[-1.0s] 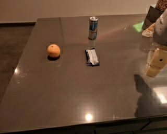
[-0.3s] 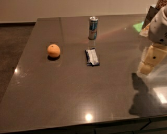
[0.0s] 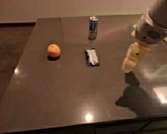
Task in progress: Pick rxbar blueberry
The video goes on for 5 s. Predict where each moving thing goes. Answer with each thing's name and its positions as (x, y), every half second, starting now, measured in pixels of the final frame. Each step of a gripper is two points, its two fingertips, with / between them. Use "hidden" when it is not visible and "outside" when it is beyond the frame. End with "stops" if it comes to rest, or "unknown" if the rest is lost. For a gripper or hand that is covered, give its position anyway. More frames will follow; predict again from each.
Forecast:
blue and white snack bar: (92, 57) (92, 57) (92, 57) (92, 57) (92, 57) (92, 57) (92, 57) (92, 57) (92, 57) (93, 56) (92, 52)
robot gripper: (125, 71)/(132, 35) (109, 68)/(122, 37) (96, 66)/(116, 41) (87, 64)/(111, 44) (83, 62)/(109, 46) (81, 61)/(108, 47) (80, 62)/(107, 48) (83, 62)/(103, 52) (85, 62)/(100, 54) (88, 59)/(98, 53) (88, 55)/(96, 50)

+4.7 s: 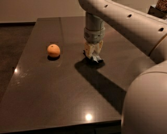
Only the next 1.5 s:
blue and white snack bar: (93, 55) (91, 50) (89, 46) (88, 42)
robot gripper: (89, 58)/(97, 53) (88, 53)/(95, 48) (86, 48)/(93, 44) (85, 45)/(92, 40)

